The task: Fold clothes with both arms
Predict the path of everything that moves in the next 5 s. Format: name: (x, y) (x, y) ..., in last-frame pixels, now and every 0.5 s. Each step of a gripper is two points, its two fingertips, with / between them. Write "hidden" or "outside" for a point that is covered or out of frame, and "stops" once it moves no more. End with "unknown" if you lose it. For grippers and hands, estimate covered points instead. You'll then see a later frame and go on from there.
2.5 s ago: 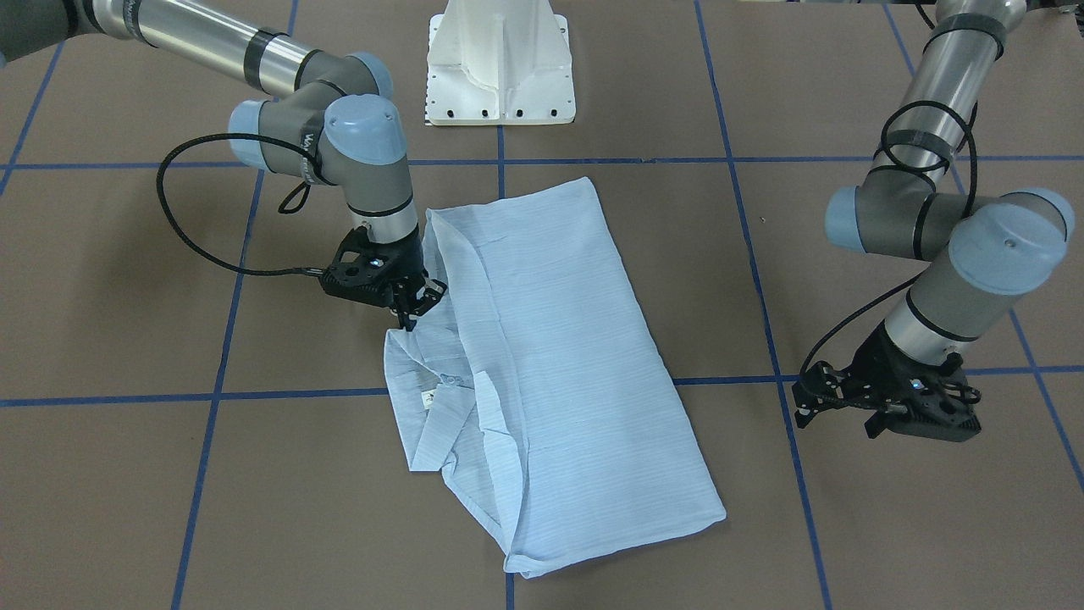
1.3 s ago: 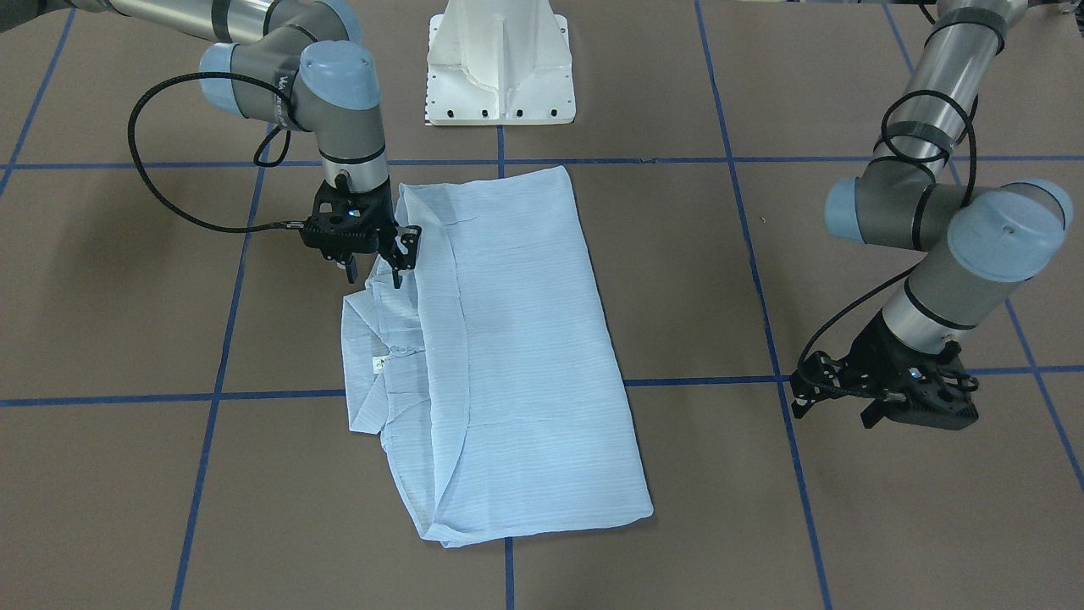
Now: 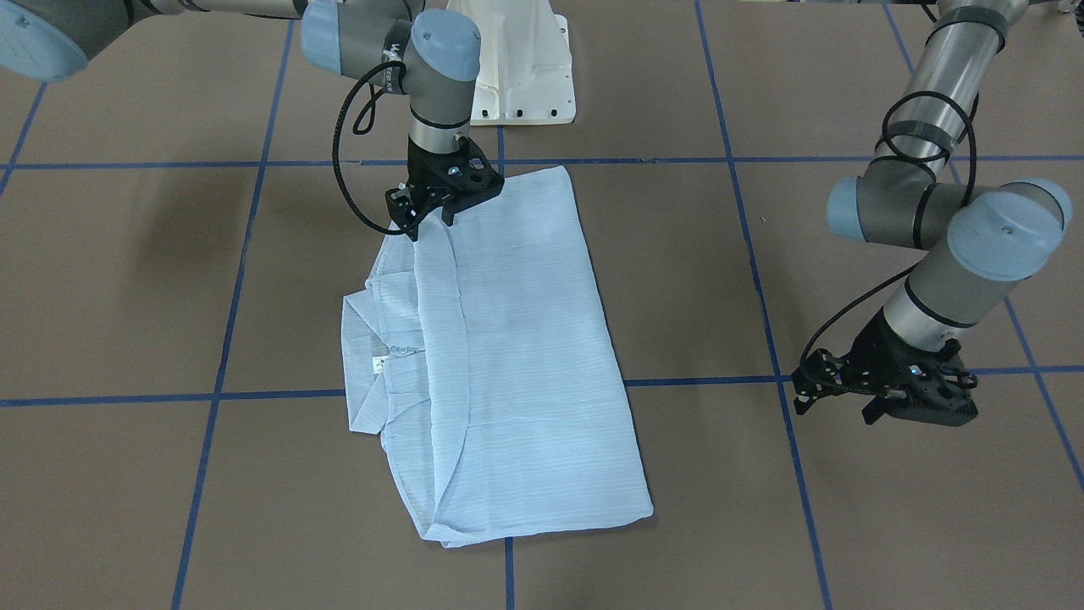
robot's left gripper: (863, 420)/(799, 410) (863, 419)/(799, 410) (863, 419)/(799, 410) (863, 419)/(799, 410) (862, 419)/(799, 410) (862, 419)/(799, 410) (860, 419)/(797, 410) (859, 418)/(796, 410) (858, 418)/(795, 410) (746, 360)/(689, 350) (628, 259)/(576, 250)
robot's right gripper: (448, 222)/(410, 239) (435, 229)/(428, 233) (441, 222)/(430, 228) (441, 222)/(428, 229) (443, 220)/(428, 228) (433, 227)/(433, 227) (397, 232)/(397, 232) (382, 221)/(379, 222) (399, 213)/(353, 218) (398, 231)/(336, 240) (365, 245)/(303, 257)

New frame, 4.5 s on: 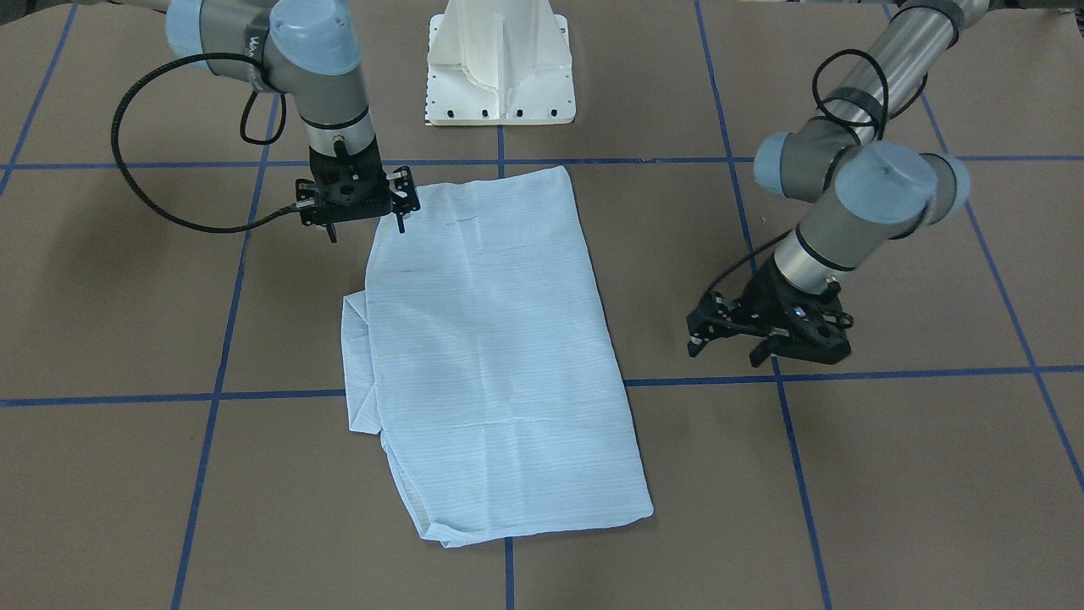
robot's left gripper: (749, 362)/(692, 352) (629, 260)/(578, 252) (593, 216)/(544, 213) (581, 204)/(537, 203) (569, 198)/(538, 197) (554, 188)/(554, 188) stops
robot's right gripper: (399, 231)/(337, 240) (365, 245)/(304, 257) (358, 247)/(297, 258) (358, 248)/(297, 258) (358, 248)/(297, 259) (361, 247)/(300, 257) (388, 231)/(334, 225) (431, 205)/(389, 185) (445, 208)/(408, 184) (446, 210)/(421, 192) (443, 207)/(431, 200)

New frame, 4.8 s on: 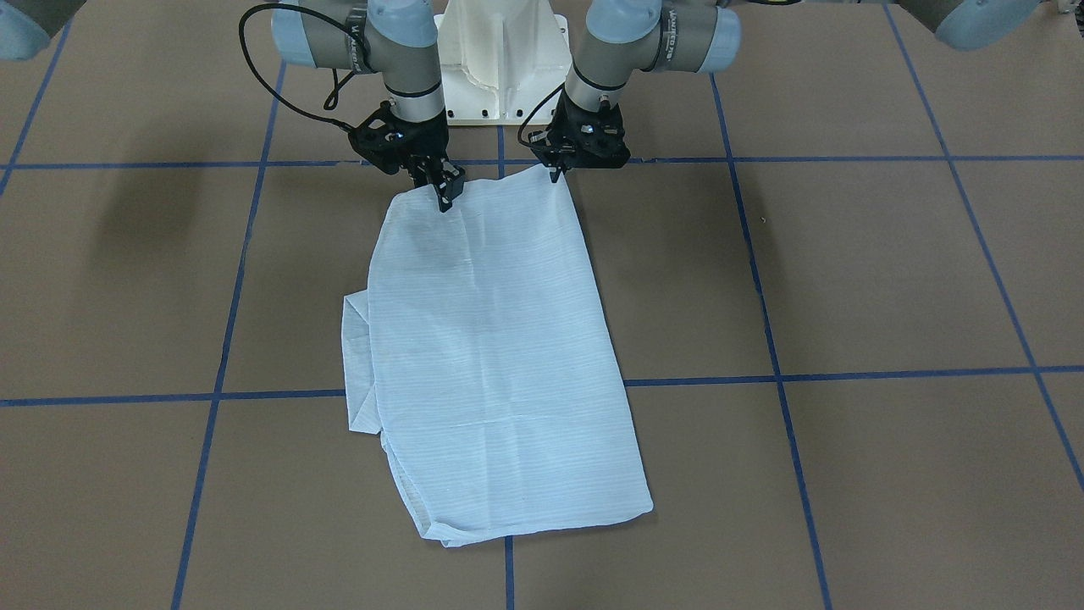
light blue shirt: (495, 361) (495, 358) (493, 344) (490, 306) (486, 273) (488, 298) (489, 324) (489, 337) (488, 340) (486, 346) (490, 352)
robot's left gripper: (555, 182)/(554, 182) (555, 181)/(554, 181) (553, 165)/(553, 165) (556, 109)/(556, 108) (568, 120)/(567, 120) (583, 210)/(582, 210) (582, 313)/(582, 313) (589, 374)/(589, 374) (591, 388)/(590, 388) (593, 382)/(580, 382) (630, 368)/(571, 366)
robot's right gripper: (446, 211)/(424, 195) (439, 204)/(438, 203) (438, 177)/(438, 176) (440, 99)/(439, 98) (446, 136)/(446, 135) (438, 209)/(437, 208) (433, 302)/(432, 301) (439, 385)/(439, 385) (440, 398)/(438, 397) (465, 394)/(425, 382) (435, 381)/(370, 369)

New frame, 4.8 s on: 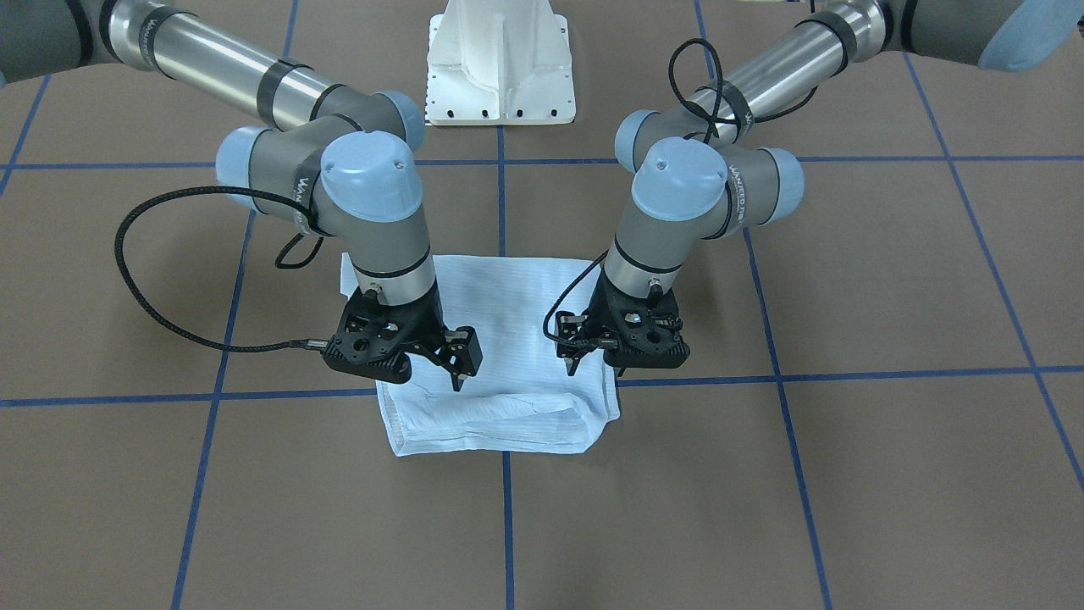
robot's left gripper: (612, 373)/(572, 373) (629, 367)/(568, 366) (617, 398)/(556, 401) (615, 422)/(553, 427) (641, 431)/(576, 431) (703, 408)/(637, 400) stops
robot's right gripper: (457, 387)/(395, 373) (426, 379)/(360, 368) (423, 379)/(358, 369) (423, 380)/(358, 369) (435, 391)/(371, 383) (471, 405)/(407, 410) (479, 411)/(420, 423) (472, 416)/(422, 430) (474, 426)/(424, 439) (456, 433)/(443, 436) (438, 440)/(438, 440)

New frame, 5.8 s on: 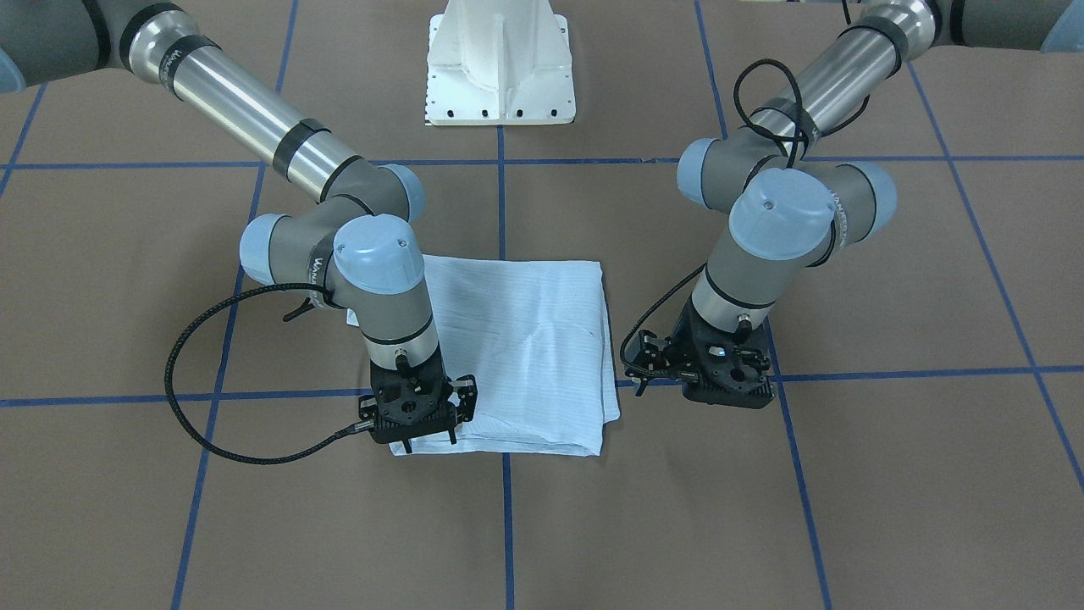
robot's left gripper: (706, 400)/(641, 392) (722, 361)/(655, 350) (834, 297)/(760, 279) (1005, 246)/(924, 225) outside/(1044, 187) outside outside stops
robot's right gripper: (447, 441)/(414, 448) (414, 431)/(342, 442) (240, 427)/(157, 446) (15, 366)/outside outside outside outside stops

